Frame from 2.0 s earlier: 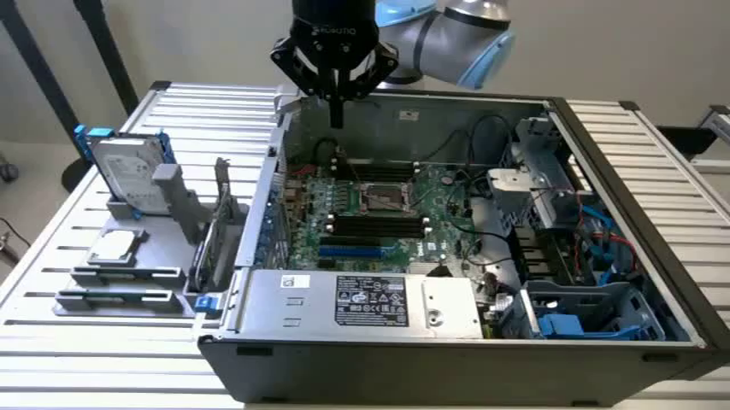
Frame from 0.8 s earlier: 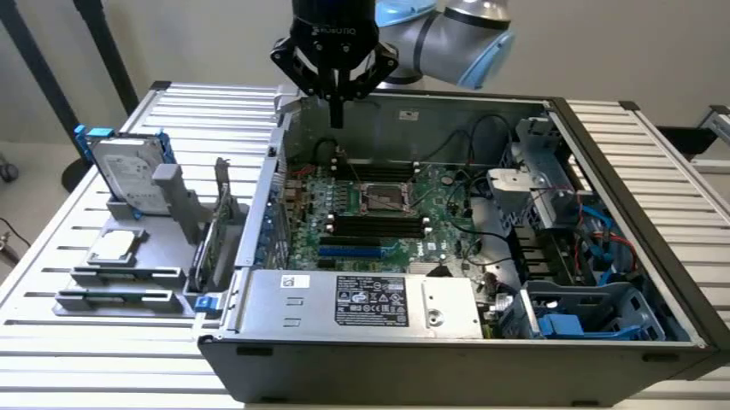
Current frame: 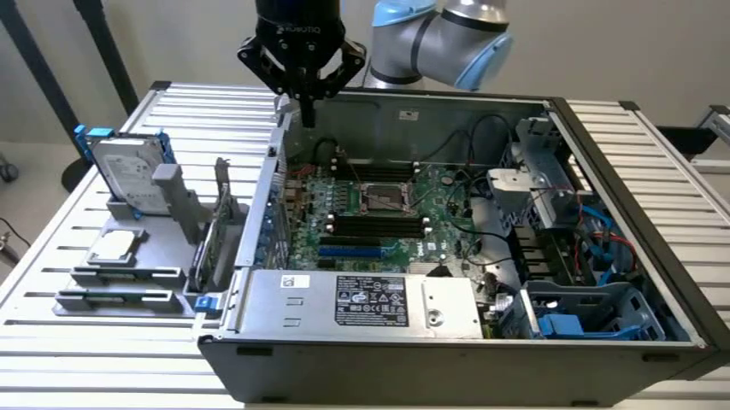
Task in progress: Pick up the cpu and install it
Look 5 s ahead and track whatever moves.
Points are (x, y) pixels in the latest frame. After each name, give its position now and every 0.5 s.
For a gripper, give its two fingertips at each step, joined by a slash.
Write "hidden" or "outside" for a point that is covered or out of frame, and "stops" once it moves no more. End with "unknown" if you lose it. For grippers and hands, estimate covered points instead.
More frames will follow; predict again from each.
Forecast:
gripper: (312, 128)/(311, 128) (293, 128)/(292, 128) (273, 128)/(273, 128) (254, 128)/(254, 128) (235, 128)/(234, 128) (216, 130)/(216, 129) (197, 131)/(197, 131) (178, 133)/(178, 133) (160, 135)/(160, 135) (142, 137)/(141, 137) (124, 140)/(124, 140)

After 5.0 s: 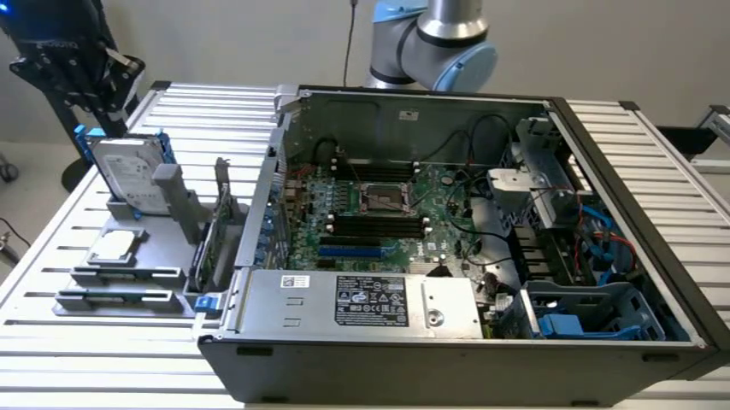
gripper: (124, 140)/(124, 140) (106, 143)/(106, 143) (89, 145)/(89, 145) (88, 145)/(88, 145) (88, 145)/(87, 145) (88, 145)/(87, 145) (92, 145)/(84, 145) (101, 145)/(74, 143) (107, 146)/(67, 144) (105, 151)/(60, 148) (100, 159)/(55, 155)

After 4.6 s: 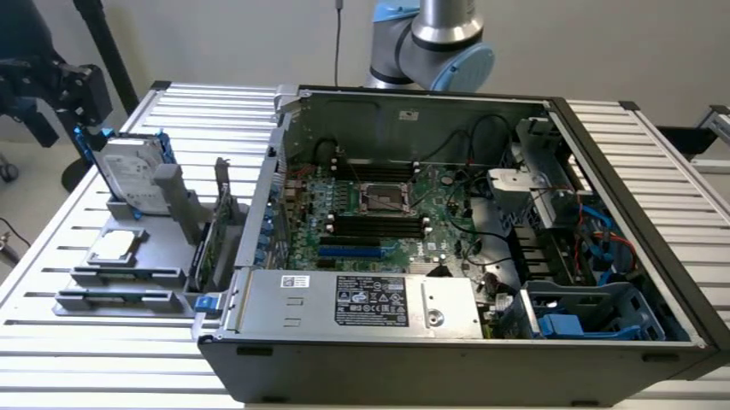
gripper: (104, 152)/(59, 148) (100, 161)/(54, 158) (101, 169)/(55, 166) (105, 174)/(59, 172) (108, 179)/(62, 178) (111, 184)/(66, 183) (114, 189)/(69, 189) (117, 194)/(73, 194) (120, 199)/(76, 199) (120, 204)/(77, 204) (119, 213)/(76, 213)

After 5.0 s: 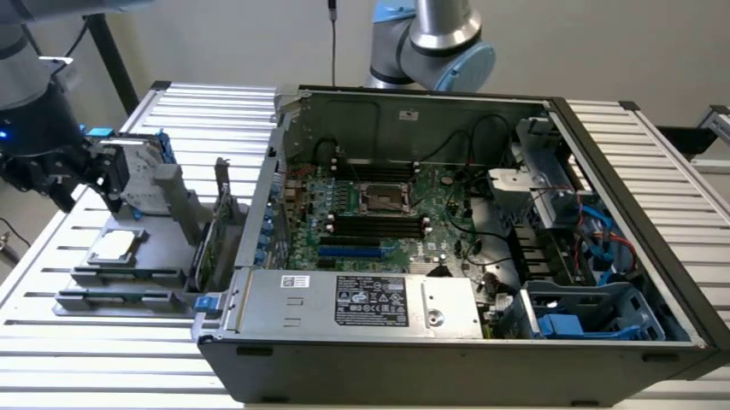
gripper: (119, 213)/(76, 213) (118, 223)/(75, 224) (120, 231)/(77, 231) (125, 235)/(82, 235) (129, 239)/(87, 239) (131, 243)/(90, 243) (133, 245)/(92, 245) stops

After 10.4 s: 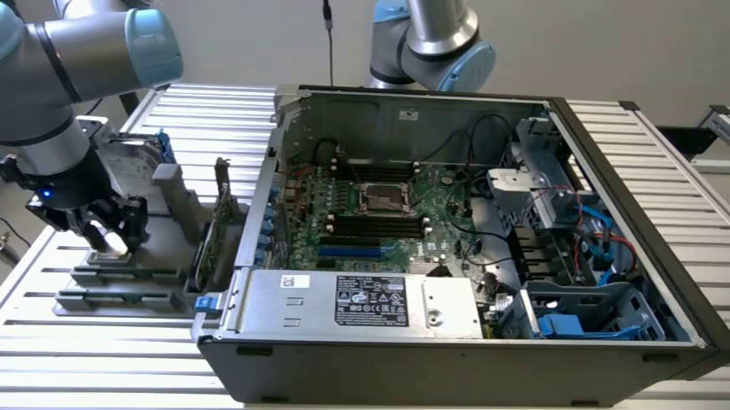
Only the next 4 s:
silver square CPU: (115, 246) (114, 245) (110, 238) (105, 229) (100, 219) (100, 208) (102, 196) (104, 183) (108, 170)
gripper: (136, 251)/(104, 250) (135, 250)/(104, 249) (132, 245)/(100, 244) (126, 236)/(93, 234) (124, 225)/(89, 224) (124, 215)/(89, 213) (126, 203)/(90, 201) (128, 191)/(91, 189) (133, 178)/(94, 175)

